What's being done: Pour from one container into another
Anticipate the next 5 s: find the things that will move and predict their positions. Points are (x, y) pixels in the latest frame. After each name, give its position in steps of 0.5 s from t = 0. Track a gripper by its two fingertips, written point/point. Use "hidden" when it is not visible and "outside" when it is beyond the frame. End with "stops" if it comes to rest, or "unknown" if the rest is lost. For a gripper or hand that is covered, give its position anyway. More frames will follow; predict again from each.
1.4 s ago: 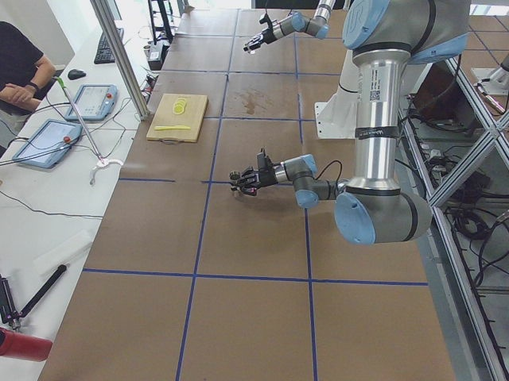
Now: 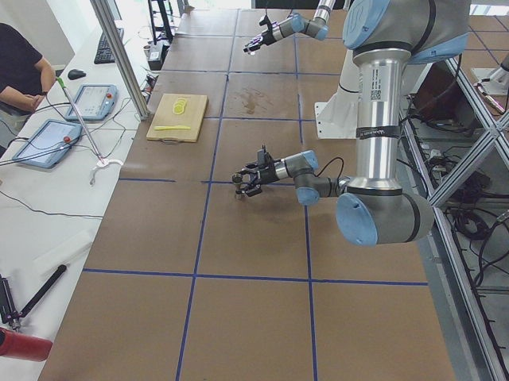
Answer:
small clear glass: (251, 50) (253, 53) (256, 56) (258, 59) (260, 62) stops
robot's left gripper: (237, 192)/(237, 176) (244, 194)/(245, 178) (252, 192)/(256, 176) (258, 181)/(263, 165) (259, 179)/(264, 162) (258, 178)/(264, 162) (258, 178)/(264, 162) (258, 177)/(264, 160) (258, 175)/(264, 159) (259, 172)/(265, 156) (258, 168)/(265, 151)
robot's right gripper: (245, 53)/(246, 50) (244, 53)/(246, 50) (248, 56)/(250, 53) (254, 63)/(256, 60) (256, 65)/(257, 61) (256, 65)/(257, 61) (257, 66)/(259, 59) (258, 65)/(260, 59) (260, 61)/(262, 55) (265, 55)/(266, 48) (265, 46)/(266, 37)

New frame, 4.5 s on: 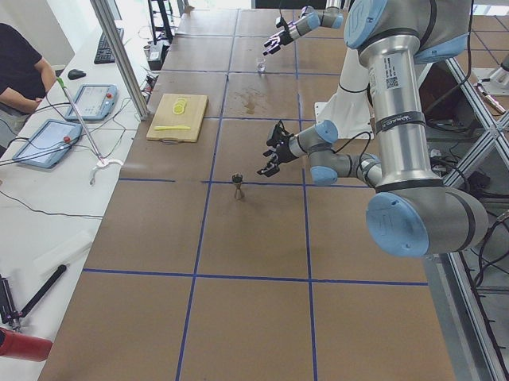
robot's left gripper: (259, 172)/(265, 156) (258, 168)/(265, 151) (249, 166)/(258, 150) (233, 173)/(247, 158) (216, 192)/(232, 176) (198, 224)/(216, 203) (198, 254)/(214, 229) (203, 267)/(217, 241) stops
robot's right gripper: (265, 55)/(266, 48) (265, 46)/(266, 37) (263, 29)/(262, 19) (261, 7)/outside outside outside outside outside outside (256, 1)/outside (255, 3)/outside

